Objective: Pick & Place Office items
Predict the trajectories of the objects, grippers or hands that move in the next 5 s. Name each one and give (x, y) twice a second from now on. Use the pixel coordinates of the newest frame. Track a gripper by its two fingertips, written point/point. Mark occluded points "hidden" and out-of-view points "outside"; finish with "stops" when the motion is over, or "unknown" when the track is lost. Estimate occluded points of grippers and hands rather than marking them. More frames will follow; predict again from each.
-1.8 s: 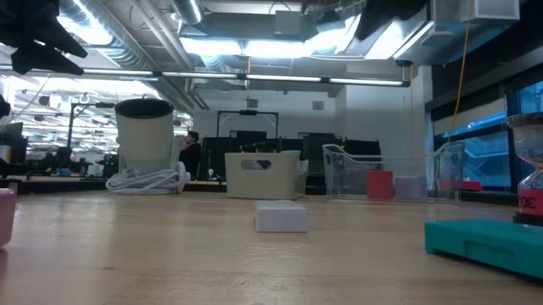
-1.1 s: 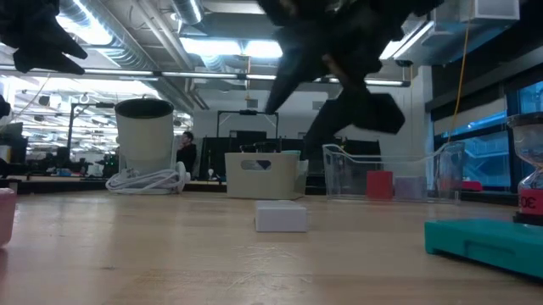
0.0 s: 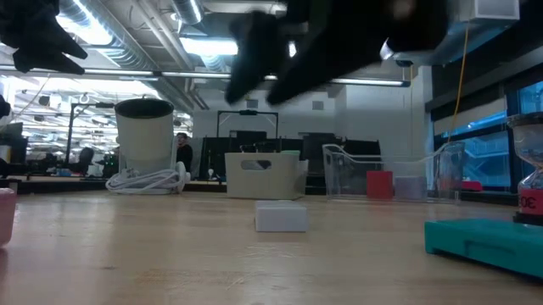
small white box: (282, 216) (282, 216) (282, 216) (276, 217) (278, 217) (288, 208) (285, 216) (285, 216) (285, 216) (300, 206) (319, 192)
robot's right gripper: (267, 99)/(229, 99) (316, 194)/(256, 168) (306, 208)/(248, 183) (303, 225)/(242, 199) (302, 226)/(265, 213) (314, 171)/(285, 166) (294, 81)/(284, 87) (288, 139)/(243, 156) (274, 188)/(242, 192) (280, 232)/(251, 226) (309, 219)/(288, 217)

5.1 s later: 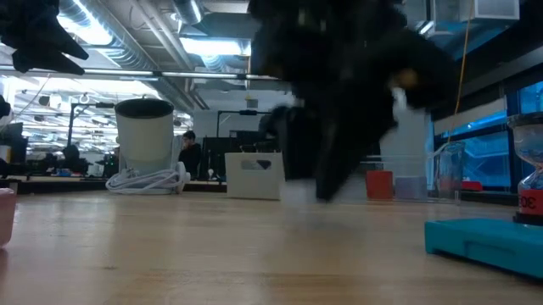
small white box: (322, 190) (364, 43) hidden hidden hidden hidden hidden hidden hidden hidden hidden
robot's right gripper: (314, 200)/(293, 200) (347, 41)/(325, 69) outside/(502, 16) outside outside outside outside outside outside outside outside/(410, 43)

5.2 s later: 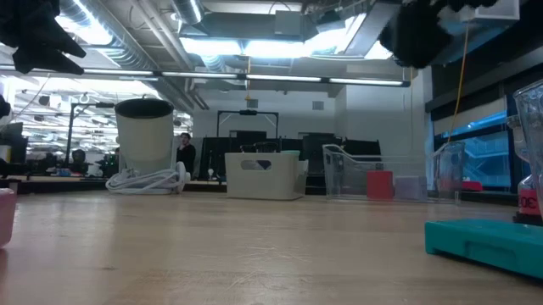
robot's right gripper: outside/(395, 61) (389, 54)/(381, 126) outside (485, 149)/(375, 125) (392, 38)/(333, 84) (292, 62)/(356, 111) (383, 162)/(451, 179) (398, 116)/(448, 143) (538, 216)/(473, 212) outside/(451, 211) outside/(443, 209)

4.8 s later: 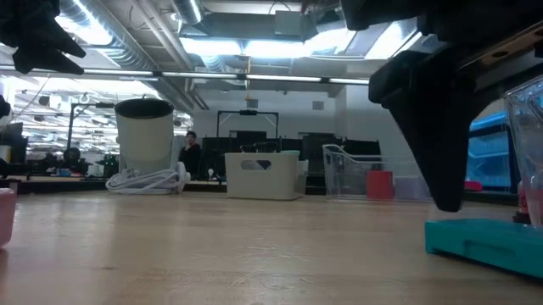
flat teal case: (490, 245) (490, 245) (484, 184) (467, 32) hidden hidden hidden hidden hidden hidden hidden
robot's right gripper: outside/(444, 210) outside/(431, 235) outside/(466, 252) outside/(426, 26) outside outside outside outside outside outside/(541, 52) outside/(531, 110)

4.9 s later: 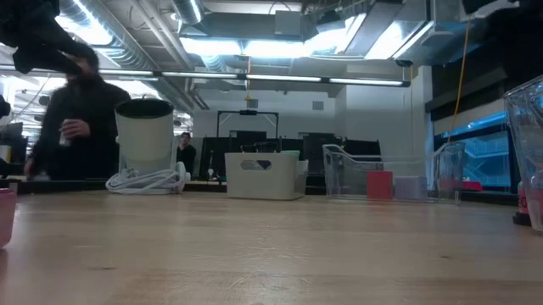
hourglass with red sand: (533, 169) (533, 169) (533, 169) (533, 169) (532, 169) (528, 170) (519, 170) (516, 170) (519, 170) (524, 170) (529, 169)
robot's right gripper: outside/(535, 99) outside/(505, 110) outside/(516, 111) outside/(519, 124) outside/(502, 116) outside/(494, 128) outside/(492, 131) (541, 133)/(490, 133) (534, 132)/(493, 132) (523, 132)/(492, 132) (500, 126)/(492, 126)

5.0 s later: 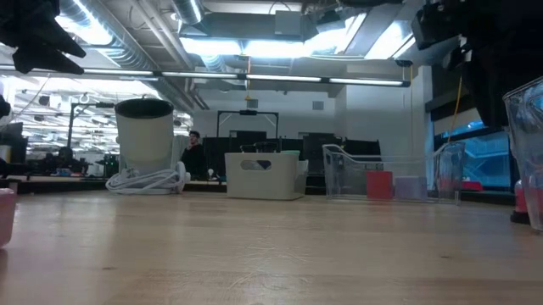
hourglass with red sand: (529, 169) (530, 169) (530, 169) (530, 169) (528, 167) (470, 149) (374, 120) (297, 103) (294, 132) (288, 153) (281, 165)
robot's right gripper: (500, 126)/(492, 126) (530, 125)/(500, 127) outside/(521, 131) outside/(523, 142) outside/(526, 143) (495, 108)/(483, 108) (364, 84)/(370, 88) (302, 89)/(315, 94) (298, 120)/(310, 123) (288, 139)/(300, 140) (280, 138)/(293, 140)

